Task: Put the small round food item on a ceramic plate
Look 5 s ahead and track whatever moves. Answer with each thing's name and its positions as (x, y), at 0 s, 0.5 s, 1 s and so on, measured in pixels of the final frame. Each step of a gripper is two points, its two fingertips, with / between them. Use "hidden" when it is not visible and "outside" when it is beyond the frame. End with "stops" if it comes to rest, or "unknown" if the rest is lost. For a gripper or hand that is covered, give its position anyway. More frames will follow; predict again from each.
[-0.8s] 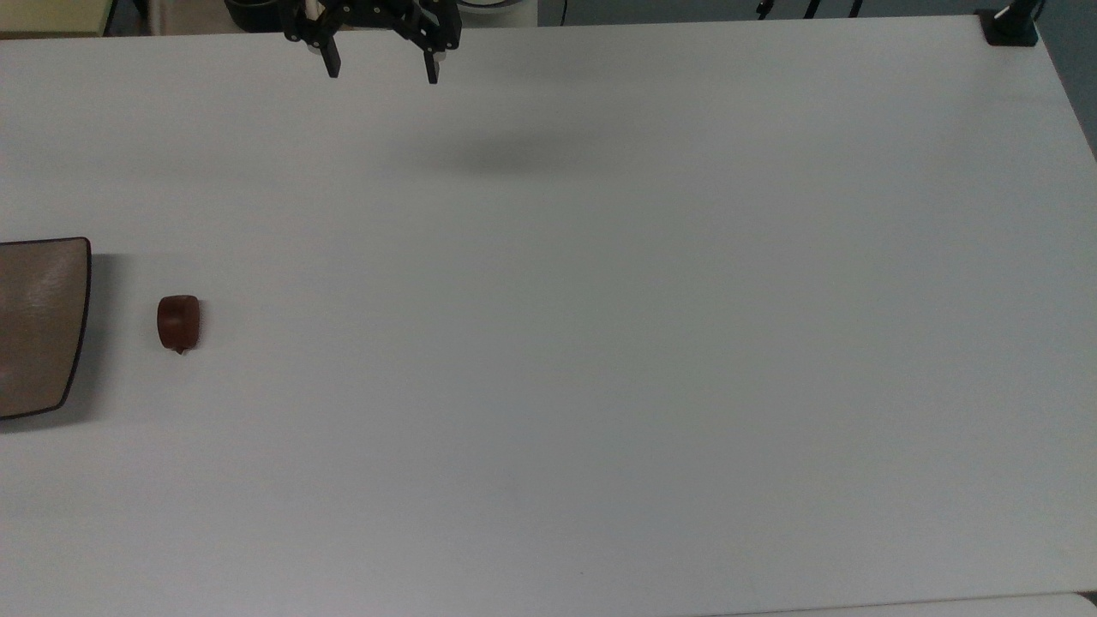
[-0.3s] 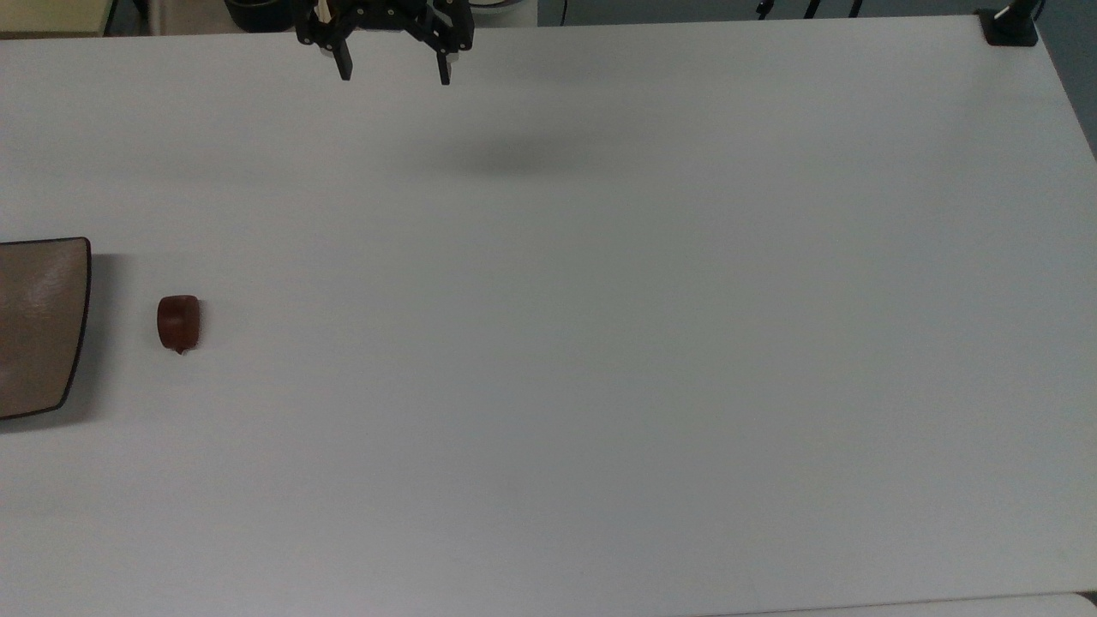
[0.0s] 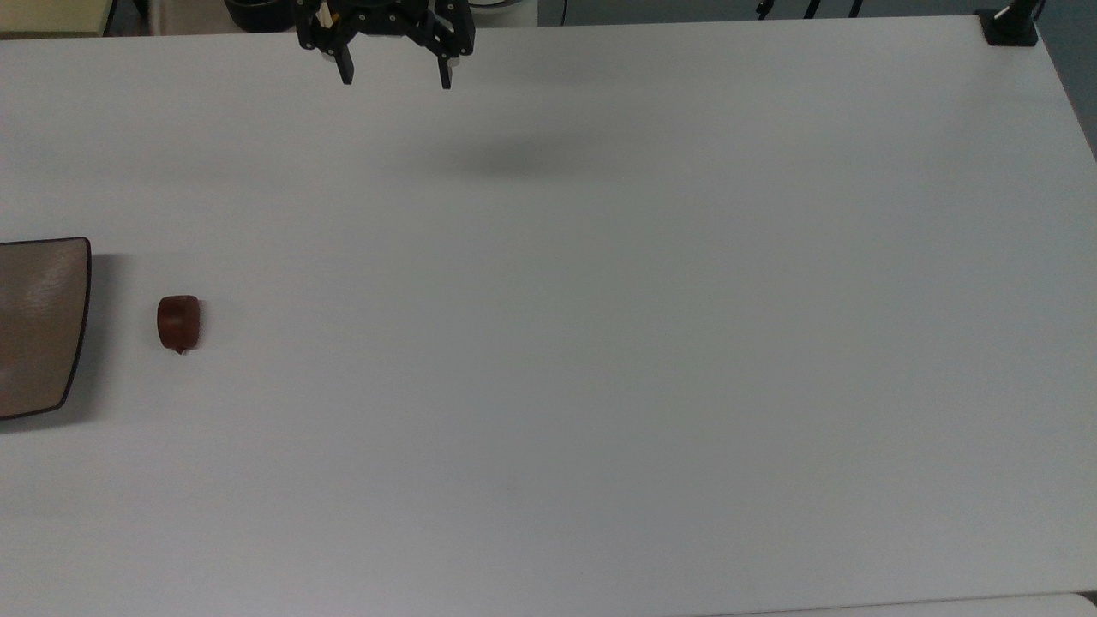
small reddish-brown round food item: (178, 322) (178, 322) (178, 322) (178, 322) (178, 322) (178, 322) (178, 322) (178, 322) (178, 322) (164, 324) (124, 327)
gripper: (351, 80)/(439, 83) (330, 92)/(421, 96) (246, 111)/(338, 126) (178, 191)/(262, 214) (148, 241)/(228, 265) (135, 285)/(212, 309) (140, 313)/(217, 335) (138, 322)/(213, 344) (161, 338)/(199, 348) (159, 344)/(177, 348) (123, 347)/(135, 351)

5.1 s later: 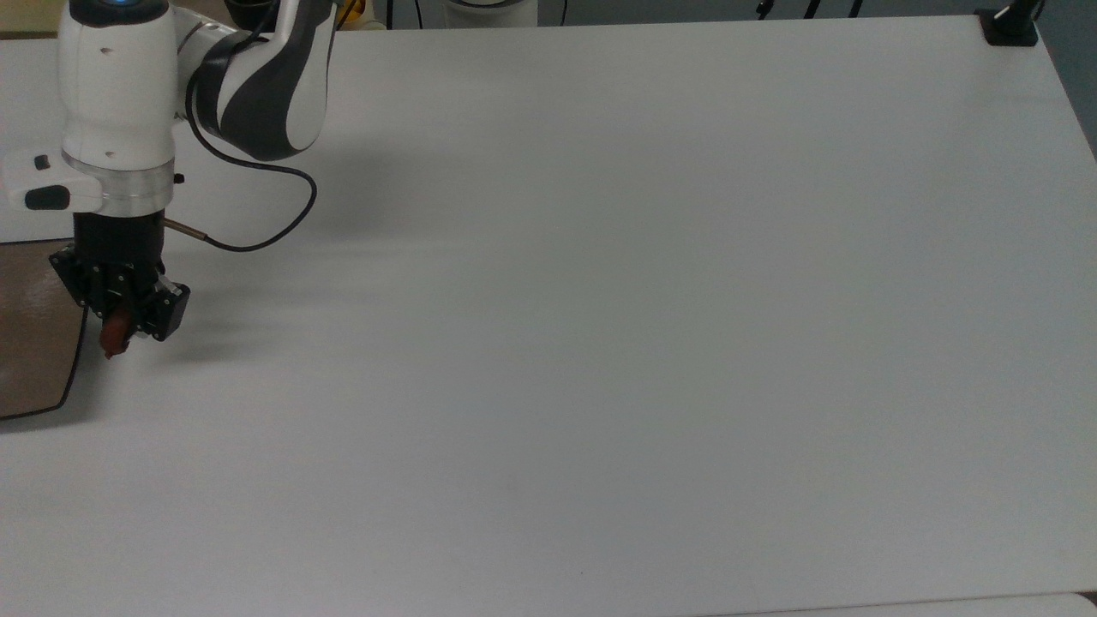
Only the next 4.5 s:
small reddish-brown round food item: (118, 327) (26, 305) hidden hidden hidden hidden hidden hidden hidden hidden
gripper: (113, 345)/(125, 349) (8, 319)/(18, 324) outside outside outside/(5, 357) outside/(16, 346) (34, 179)/(107, 197) (156, 94)/(232, 107) (274, 49)/(359, 56) (341, 78)/(430, 80)

